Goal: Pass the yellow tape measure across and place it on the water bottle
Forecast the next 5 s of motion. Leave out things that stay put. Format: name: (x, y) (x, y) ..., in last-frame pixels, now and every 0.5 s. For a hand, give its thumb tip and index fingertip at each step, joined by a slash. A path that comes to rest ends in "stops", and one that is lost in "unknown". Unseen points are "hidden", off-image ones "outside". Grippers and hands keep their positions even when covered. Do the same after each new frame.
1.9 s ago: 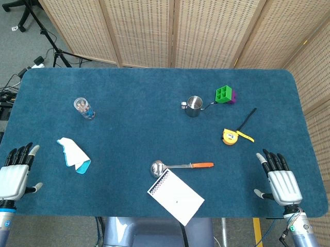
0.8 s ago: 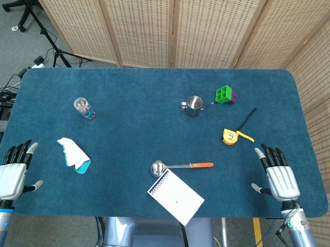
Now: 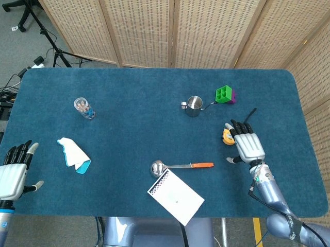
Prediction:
yellow tape measure: (231, 137) (231, 137) (231, 137) (231, 138) (233, 141) (235, 143) (237, 142) (239, 136) (229, 130) (199, 132) (171, 135)
left hand: (43, 181)/(38, 143) (41, 181)/(36, 143) (42, 181)/(37, 143) (43, 181)/(37, 144) (42, 181)/(36, 143) (42, 181)/(35, 143) (42, 181)/(35, 143) (41, 181)/(35, 143) (42, 181)/(35, 142) (41, 180)/(31, 141) (38, 180)/(28, 141)
right hand: (227, 158)/(225, 124) (222, 149)/(222, 118) (224, 150)/(224, 120) (226, 147)/(228, 126) (225, 147)/(229, 129) (226, 147)/(230, 132) (228, 146)/(233, 130) (231, 140)/(235, 124) (221, 136)/(224, 118) (193, 137)/(192, 121) (165, 142)/(162, 125)

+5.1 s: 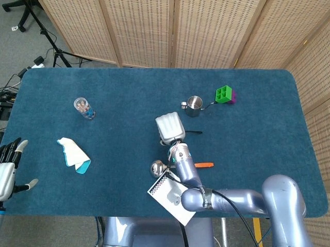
yellow tape measure: (167, 136) (150, 136) (139, 139) (131, 140) (120, 145) stops
left hand: (38, 180)/(27, 140) (36, 180)/(26, 141) (34, 178)/(23, 140) (34, 178)/(22, 139) (34, 179)/(22, 139) (35, 180)/(25, 140) (42, 182)/(34, 143) (50, 184)/(46, 146) (60, 178)/(58, 141) (78, 166)/(78, 128) (104, 162)/(106, 127)
right hand: (161, 143)/(158, 126) (144, 143)/(141, 127) (134, 145)/(131, 129) (128, 147)/(123, 124) (128, 147)/(121, 120) (143, 140)/(137, 113) (200, 149)/(194, 112) (244, 166)/(244, 129) (267, 175)/(273, 139) (268, 175)/(278, 140) (270, 174)/(283, 138)

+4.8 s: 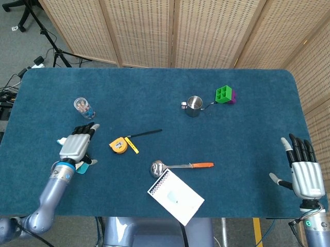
yellow tape measure: (120, 145) (120, 145) (120, 145) (120, 145) (120, 145) (120, 146) (119, 146) (118, 145) (114, 137) (109, 123) (97, 109)
left hand: (97, 161)/(98, 125) (117, 165)/(121, 131) (119, 163)/(123, 135) (115, 161)/(119, 134) (116, 161)/(120, 135) (118, 160)/(121, 136) (119, 158)/(121, 136) (118, 155)/(120, 135) (114, 148)/(116, 127) (108, 133)/(110, 112) (96, 120)/(98, 98)

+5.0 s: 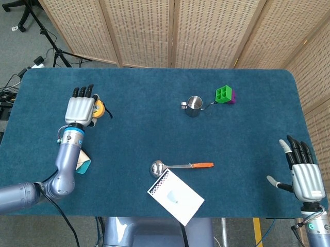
yellow tape measure: (97, 109) (88, 106) (79, 99) (76, 99) (76, 99) (76, 100) (77, 100) (80, 101) stops
left hand: (96, 120)/(98, 98) (87, 117)/(88, 95) (78, 110)/(80, 87) (73, 109)/(75, 88) (74, 110)/(75, 88) (74, 110)/(75, 89) (76, 111)/(76, 89) (78, 112)/(78, 90) stops

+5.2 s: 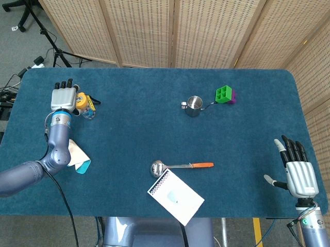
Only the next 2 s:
left hand: (79, 112)/(78, 88) (81, 113)/(78, 81) (78, 109)/(77, 72) (58, 127)/(54, 88) (38, 170)/(35, 132)

